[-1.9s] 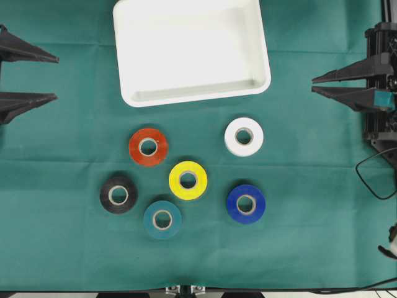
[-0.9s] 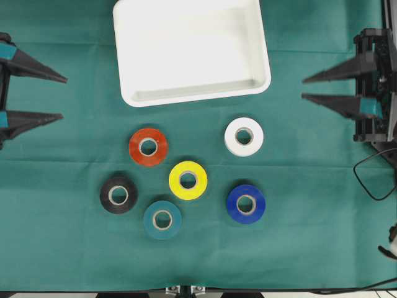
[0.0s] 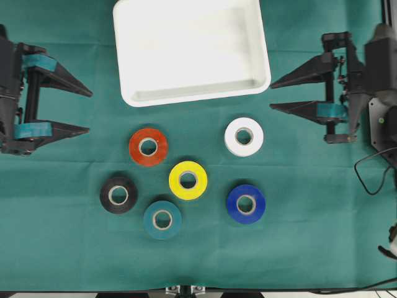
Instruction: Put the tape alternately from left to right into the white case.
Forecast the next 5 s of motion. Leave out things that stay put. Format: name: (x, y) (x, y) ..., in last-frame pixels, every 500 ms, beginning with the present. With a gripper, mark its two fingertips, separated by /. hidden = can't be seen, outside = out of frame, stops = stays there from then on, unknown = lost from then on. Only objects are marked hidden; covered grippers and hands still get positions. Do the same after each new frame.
robot's left gripper: (91, 100)/(89, 127) (102, 107)/(100, 133) (107, 112)/(106, 137) stops
robot's right gripper: (274, 110)/(274, 82) (254, 118)/(254, 91) (244, 121)/(245, 96) (244, 121)/(244, 96) (244, 141)/(244, 116) (250, 173)/(248, 149) (254, 188)/(251, 160) (249, 200)/(248, 165) (243, 206)/(243, 171) (241, 206)/(241, 173) (238, 197)/(238, 185)

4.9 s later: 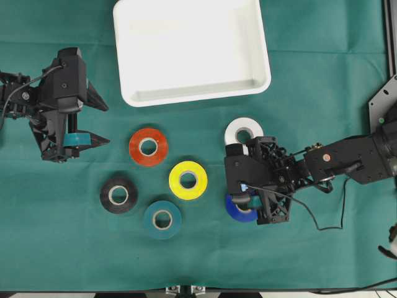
blue tape roll: (244, 202) (243, 202) (241, 202) (236, 189) (229, 124) (233, 76) (235, 61) (233, 64) (231, 66) stops
robot's right gripper: (239, 202)/(238, 179) (237, 197)/(237, 185) (239, 197)/(238, 184) (234, 186)/(234, 173) (227, 113)/(229, 101) (234, 59)/(239, 47) (237, 54)/(242, 43) (240, 57)/(245, 46) (235, 67)/(249, 40) (228, 89)/(238, 60) (223, 120)/(228, 89)

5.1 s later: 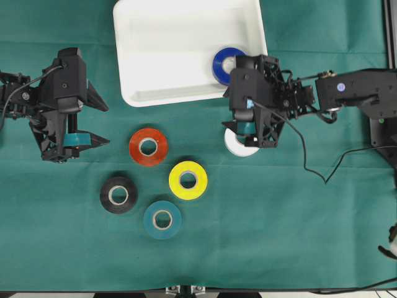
red tape roll: (148, 147) (148, 147) (148, 147) (148, 147) (148, 147) (148, 147) (148, 147) (148, 146) (146, 144) (146, 148) (151, 127)
robot's left gripper: (107, 114)/(108, 137) (107, 114)/(108, 138) (116, 140)/(114, 164) (141, 159)/(138, 182) (146, 154)/(144, 176) (150, 148)/(149, 170) (153, 149)/(151, 171) (151, 151)/(150, 167) (144, 156)/(144, 159) (147, 160)/(146, 163) (153, 137)/(153, 140)
robot's right gripper: (223, 126)/(227, 94) (225, 148)/(228, 116) stops

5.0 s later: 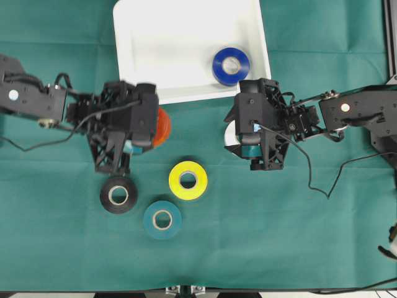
red tape roll: (151, 127) (178, 88) (192, 73) (189, 74) (188, 76) stops
white plastic case: (192, 46) (192, 46) (192, 46) (191, 47) (190, 50) (190, 54) stops
robot's left gripper: (153, 137)/(153, 141) (183, 97)/(183, 101) (198, 83)/(198, 86) (190, 85)/(190, 91) (194, 79)/(190, 110) (192, 76)/(188, 108) (164, 89)/(159, 122) (154, 117)/(150, 149) (143, 123)/(140, 155) stops
robot's right gripper: (226, 150)/(228, 119) (226, 151)/(228, 119) (225, 152)/(226, 120) (224, 152)/(226, 121) (224, 152)/(226, 120) (225, 152)/(226, 121) (225, 152)/(226, 121) (225, 150)/(226, 119) (227, 150)/(229, 119) (229, 150)/(231, 119) (239, 150)/(242, 120)

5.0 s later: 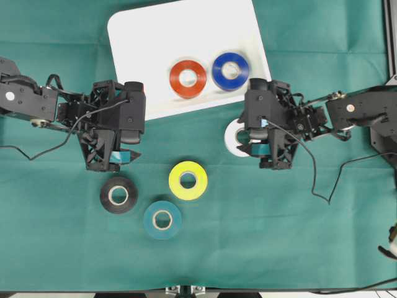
white tape roll: (244, 137) (244, 137) (244, 137) (246, 136) (239, 128) (226, 117) (202, 96) (169, 68) (154, 53) stops
robot's right gripper: (239, 150)/(242, 120) (243, 139)/(248, 111) (246, 138)/(252, 111) (245, 129)/(248, 118) (243, 125)/(245, 114) (237, 118)/(239, 106) (194, 80)/(197, 68) (158, 48)/(161, 36) (155, 48)/(159, 37) (154, 46)/(157, 35) (151, 56)/(160, 25)

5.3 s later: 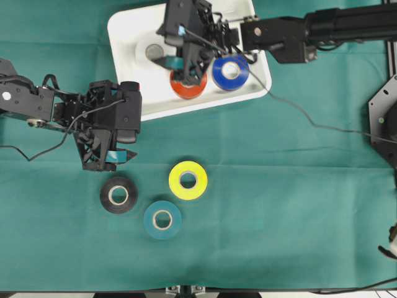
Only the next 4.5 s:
robot's left gripper: (138, 123)/(135, 154) (138, 123)/(135, 154) (136, 123)/(133, 154) (136, 123)/(133, 154) (136, 123)/(133, 154) (128, 137)/(127, 169) (113, 159)/(114, 190) (112, 159)/(114, 190) (118, 164)/(119, 193) (118, 175)/(119, 182)
robot's right gripper: (153, 65)/(161, 34) (175, 108)/(177, 73) (187, 133)/(187, 98) (203, 140)/(202, 106) stops

